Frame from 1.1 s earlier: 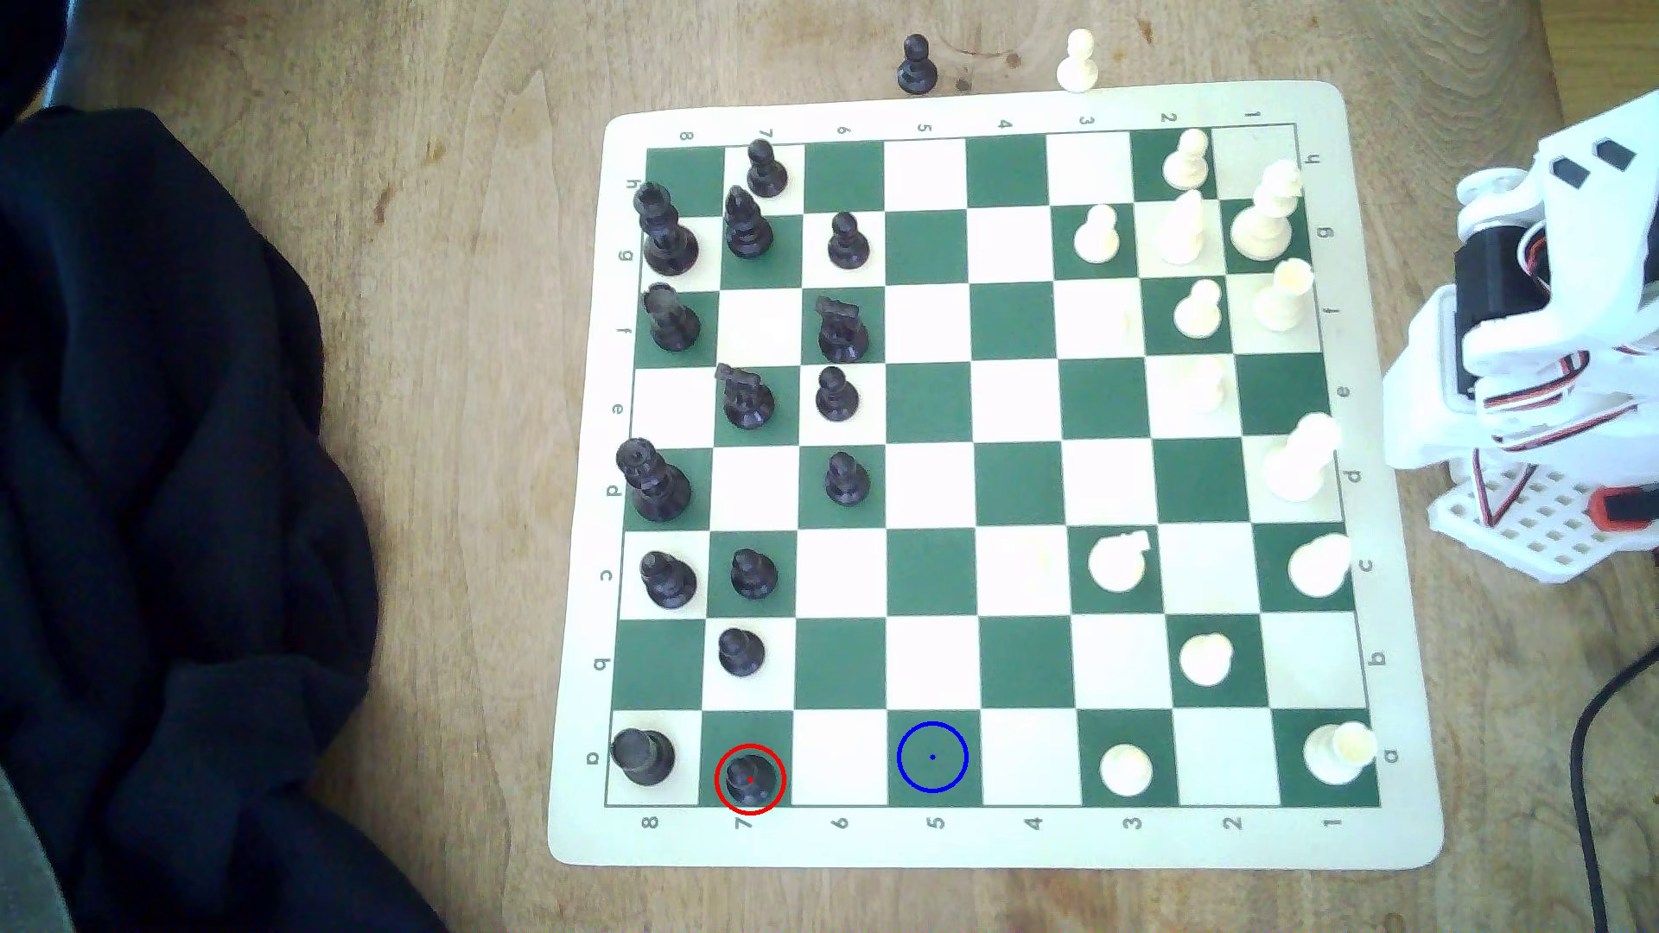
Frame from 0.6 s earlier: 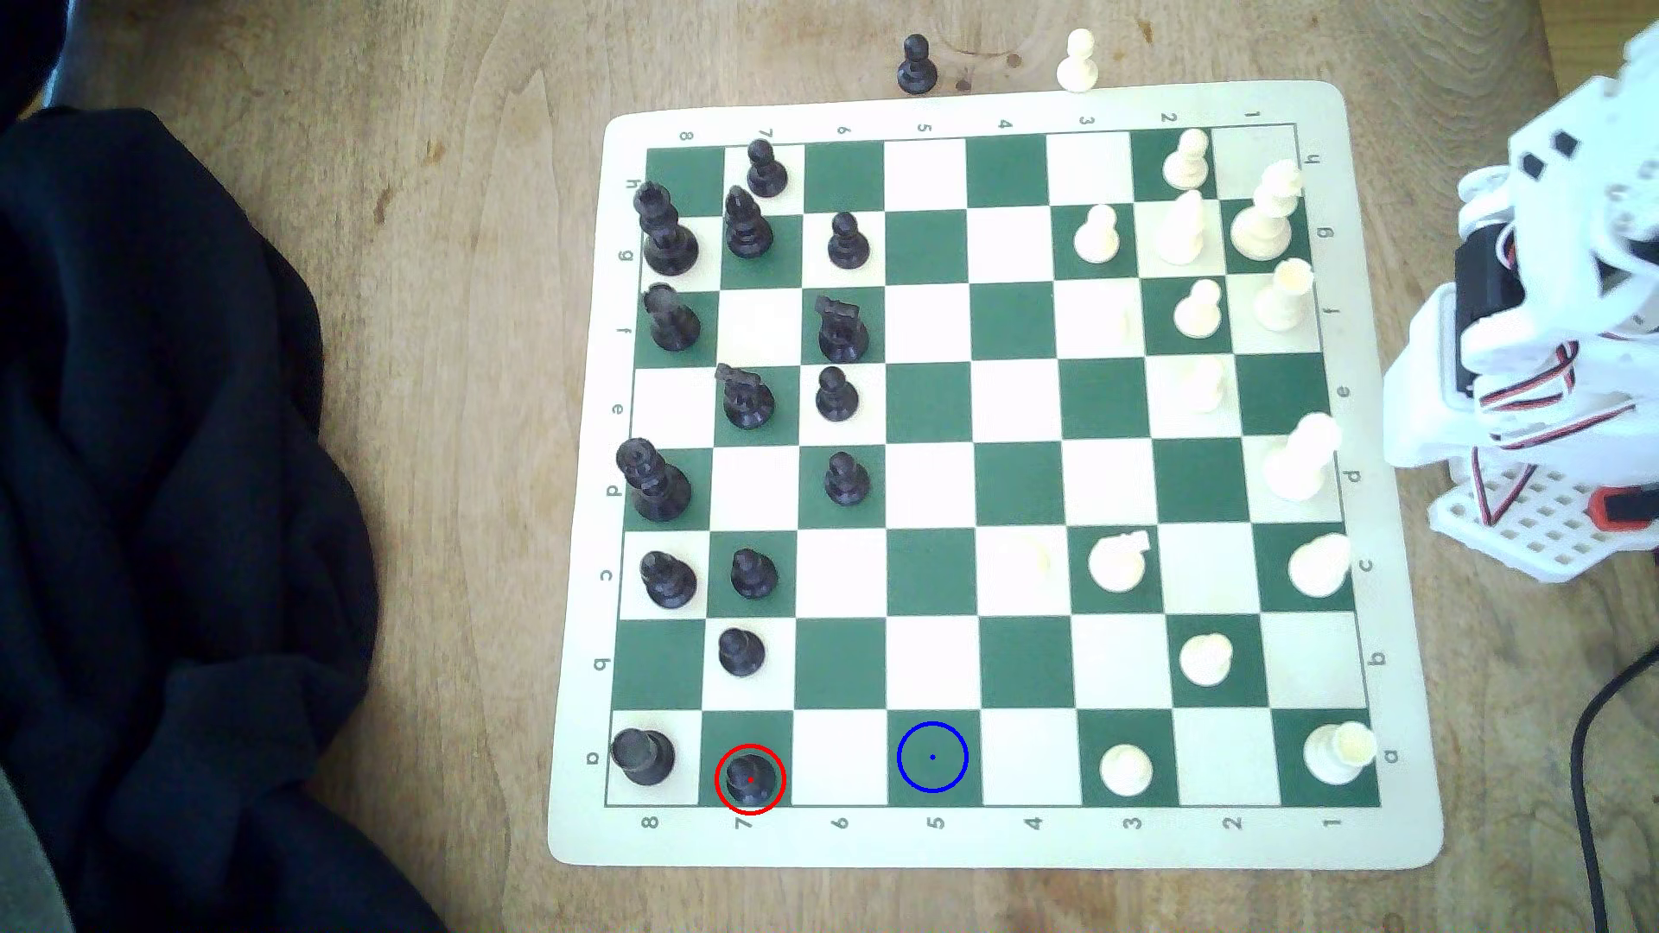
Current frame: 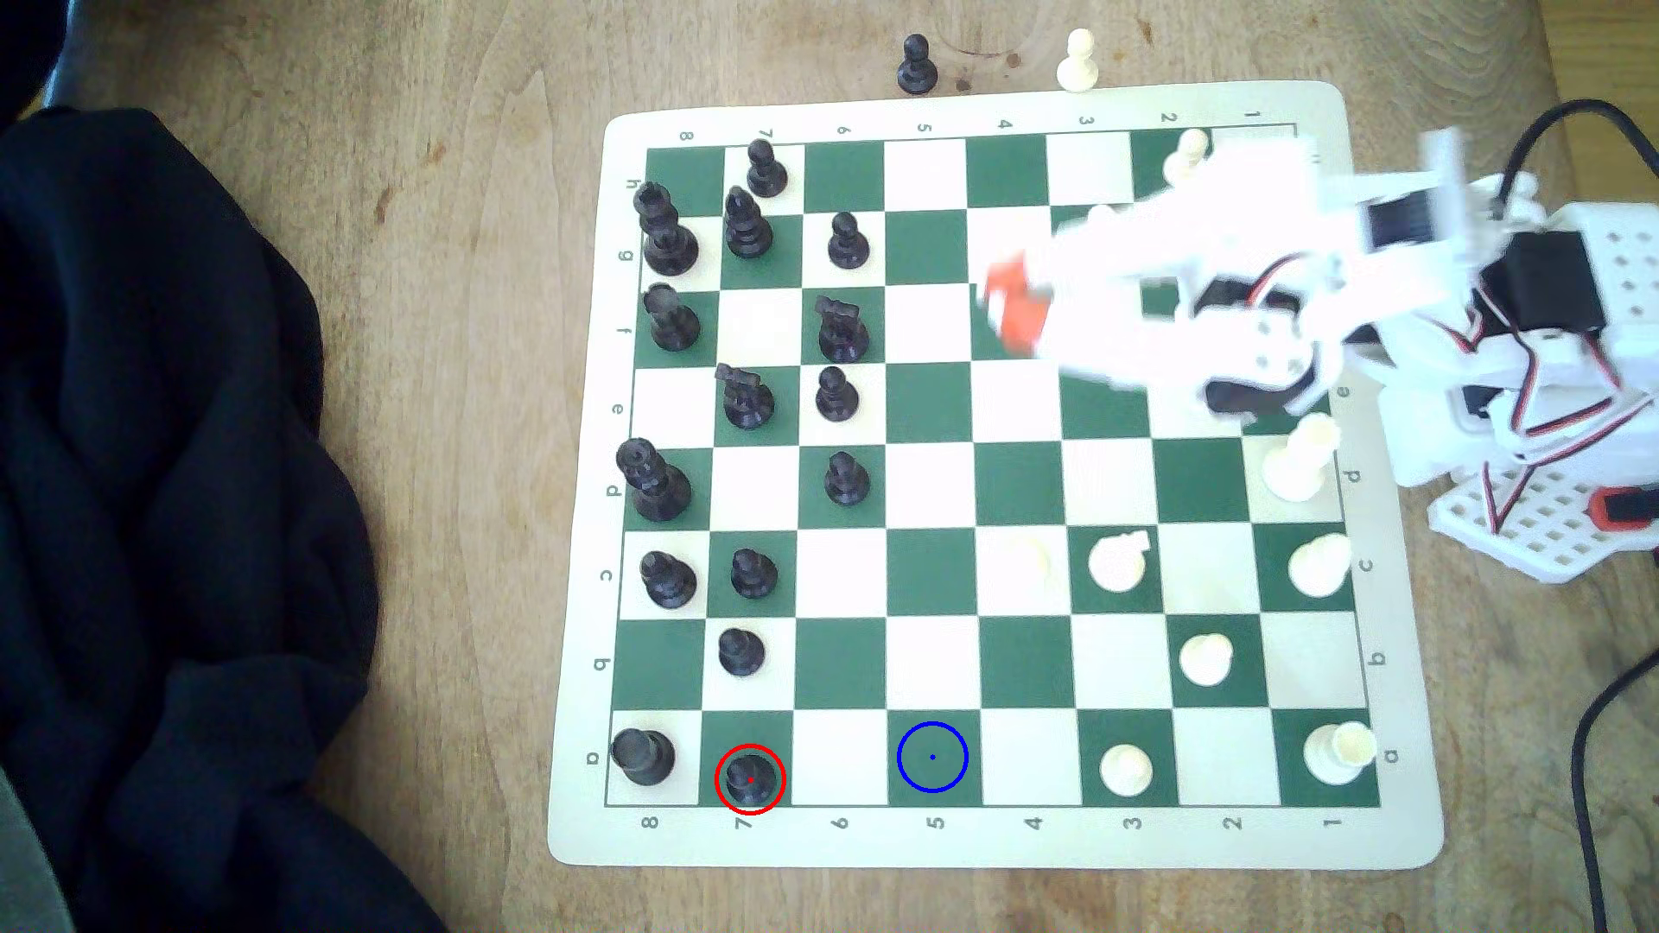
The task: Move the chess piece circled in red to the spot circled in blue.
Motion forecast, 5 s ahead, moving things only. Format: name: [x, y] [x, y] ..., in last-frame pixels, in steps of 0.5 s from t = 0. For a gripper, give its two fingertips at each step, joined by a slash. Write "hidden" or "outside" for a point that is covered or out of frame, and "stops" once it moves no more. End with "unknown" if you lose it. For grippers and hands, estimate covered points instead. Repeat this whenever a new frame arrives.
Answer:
black pawn: [749, 777] [749, 777] [749, 777] [749, 777] [749, 777] [749, 777] [749, 777] [747, 775] [759, 764] [835, 739] [902, 732]
gripper: [998, 324]/[998, 323] [1010, 534]/[1003, 517] [868, 638]/[857, 607] [817, 692]/[803, 653] [776, 743]/[760, 699] [764, 779]/[748, 735] [745, 790]/[731, 750] [751, 808]/[744, 789] [743, 797]/[737, 781] [852, 772]/[845, 756] [895, 754]/[888, 739]

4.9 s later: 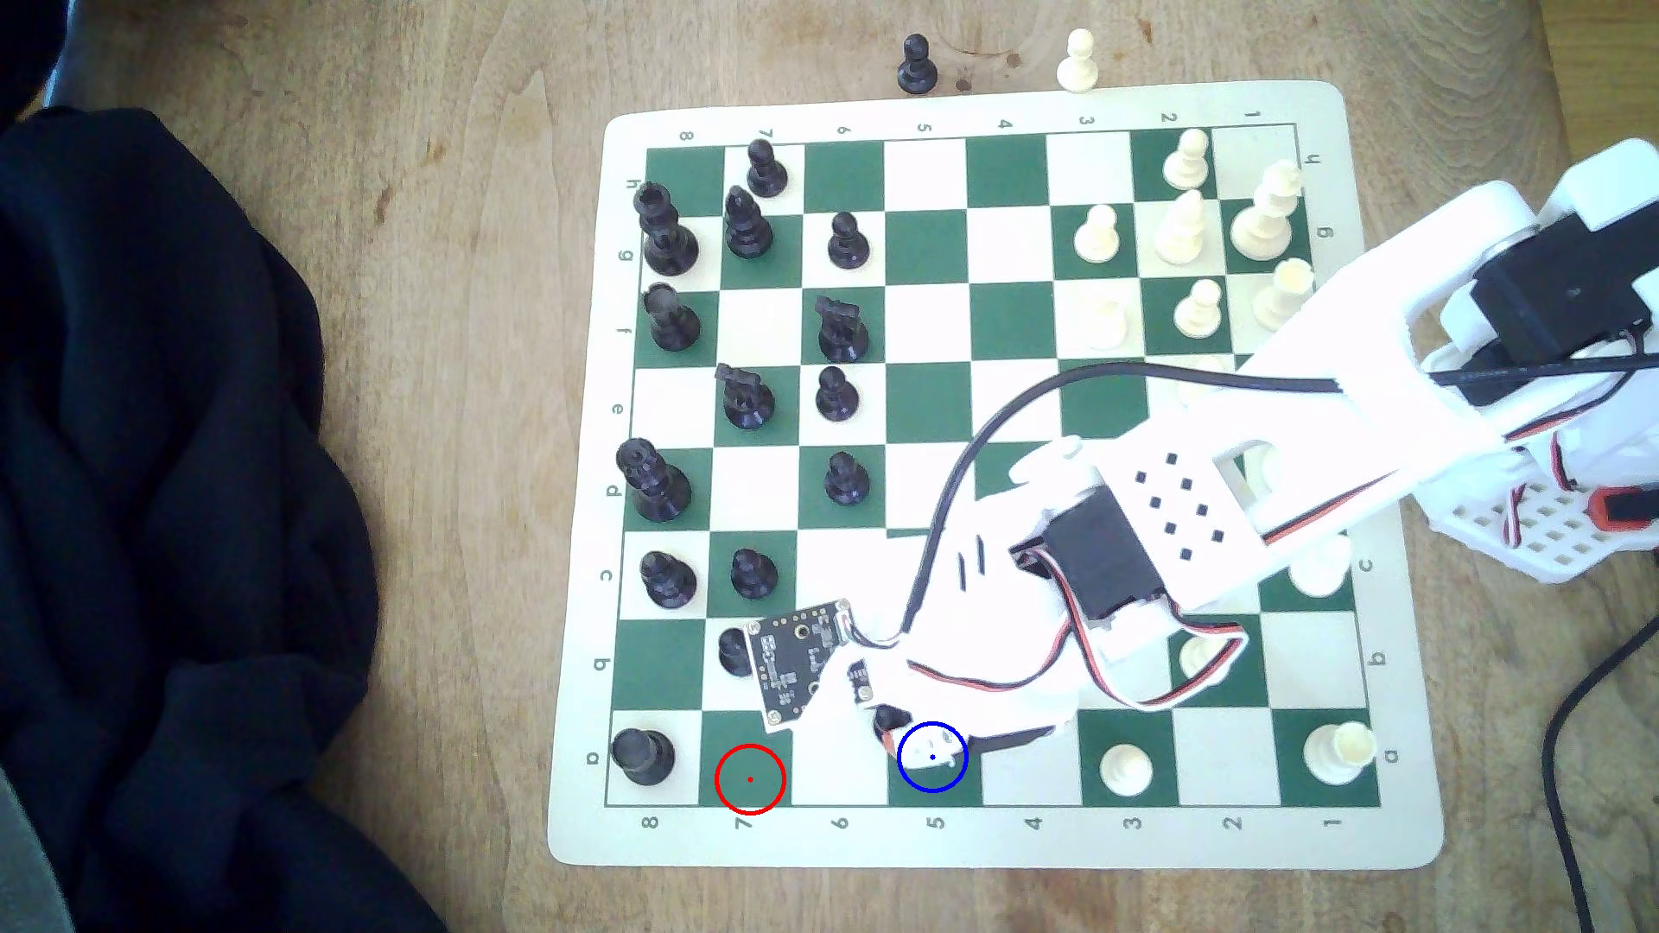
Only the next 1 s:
black pawn: [897, 728] [921, 747] [931, 759]
gripper: [895, 754]/[888, 739] [920, 753]/[912, 738] [943, 780]/[935, 765]

